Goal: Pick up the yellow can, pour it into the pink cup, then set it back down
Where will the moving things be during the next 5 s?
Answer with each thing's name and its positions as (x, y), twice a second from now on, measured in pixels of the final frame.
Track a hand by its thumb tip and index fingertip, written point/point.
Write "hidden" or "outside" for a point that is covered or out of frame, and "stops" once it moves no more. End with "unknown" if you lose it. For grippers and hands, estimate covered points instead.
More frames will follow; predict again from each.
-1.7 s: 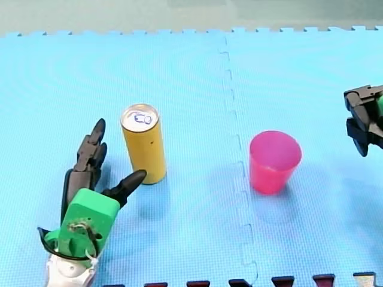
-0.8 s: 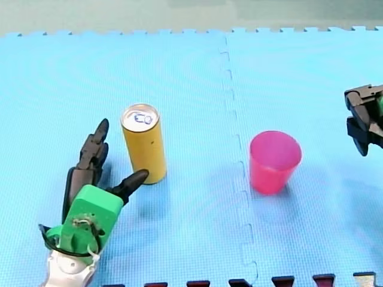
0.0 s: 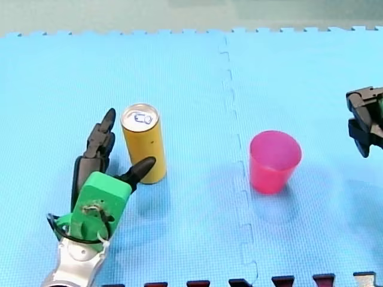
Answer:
yellow can: (144, 144) (148, 143) (153, 142) (159, 141) (152, 141) (148, 140) (146, 140) (155, 117) (159, 119) (163, 114) (174, 112)
left hand: (154, 159)/(113, 110) (165, 154)/(126, 103) (175, 148)/(139, 98) (175, 137)/(149, 98) (163, 126)/(142, 97) (159, 123)/(135, 94) (156, 123)/(134, 92) (171, 107)/(147, 68) (176, 110)/(153, 69) (183, 105)/(160, 64) (197, 104)/(173, 62)

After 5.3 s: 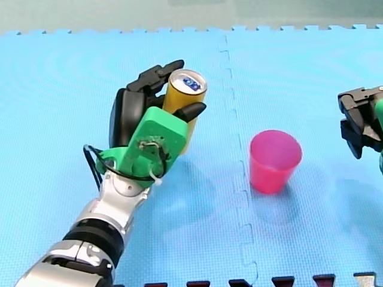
yellow can: (181, 113) (186, 114) (193, 108) (199, 102) (205, 97) (215, 102) (229, 112) (226, 115) (215, 113) (205, 111) (207, 113)
left hand: (205, 106)/(183, 62) (209, 106)/(187, 63) (216, 99)/(195, 56) (223, 94)/(202, 49) (230, 89)/(209, 43) (240, 95)/(220, 50) (256, 109)/(239, 62) (254, 120)/(243, 71) (244, 128)/(239, 76) (236, 135)/(236, 81) (236, 138)/(240, 84)
right hand: (358, 157)/(361, 133) (357, 158)/(360, 133) (355, 157)/(360, 132) (354, 156)/(358, 131) (352, 155)/(356, 130) (351, 154)/(355, 130) (348, 153)/(359, 129) (348, 154)/(358, 129) (349, 156)/(358, 130) stops

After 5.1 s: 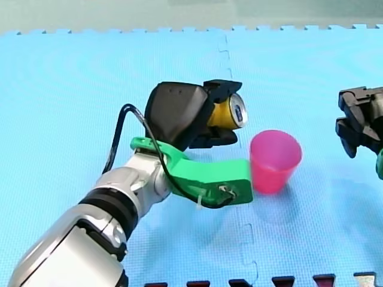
yellow can: (207, 113) (208, 106) (220, 101) (233, 97) (244, 99) (246, 100) (265, 96) (243, 91) (224, 75) (212, 76) (187, 85)
left hand: (236, 139)/(241, 85) (240, 130)/(241, 76) (252, 125)/(253, 69) (264, 122)/(268, 64) (272, 126)/(282, 68) (266, 126)/(277, 69) (260, 120)/(270, 64) (251, 114)/(252, 58) (240, 93)/(225, 38) (227, 93)/(208, 40) (201, 99)/(175, 50)
right hand: (352, 157)/(360, 131) (351, 155)/(360, 129) (347, 152)/(358, 126) (335, 149)/(352, 122) (319, 142)/(336, 118) (317, 141)/(329, 119) (312, 137)/(321, 120) (324, 142)/(334, 120) (351, 152)/(356, 126) (356, 153)/(361, 127) (358, 155)/(362, 130)

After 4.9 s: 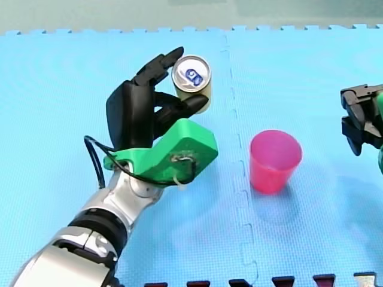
yellow can: (192, 84) (168, 85) (156, 105) (158, 107) (153, 103) (154, 76) (160, 81) (156, 88) (151, 88) (145, 92) (148, 99)
left hand: (207, 99)/(182, 49) (177, 99)/(145, 55) (165, 119)/(135, 77) (167, 121)/(139, 77) (161, 119)/(132, 74) (163, 96)/(131, 46) (169, 103)/(139, 51) (165, 108)/(141, 56) (160, 104)/(139, 51) (154, 105)/(133, 55) (155, 106)/(134, 60)
right hand: (357, 154)/(361, 129) (359, 158)/(363, 133) (358, 161)/(362, 135) (357, 161)/(361, 135) (356, 162)/(360, 136) (356, 163)/(360, 137) (355, 163)/(359, 137) (354, 164)/(360, 138) stops

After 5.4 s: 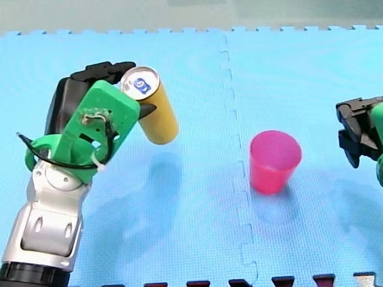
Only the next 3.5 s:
yellow can: (150, 105) (142, 114) (136, 128) (138, 132) (141, 124) (142, 108) (143, 92) (144, 88)
left hand: (155, 107)/(134, 65) (150, 114)/(133, 74) (145, 129)/(132, 88) (146, 130)/(133, 91) (148, 124)/(132, 84) (148, 114)/(119, 69) (148, 105)/(106, 55) (150, 106)/(106, 57)

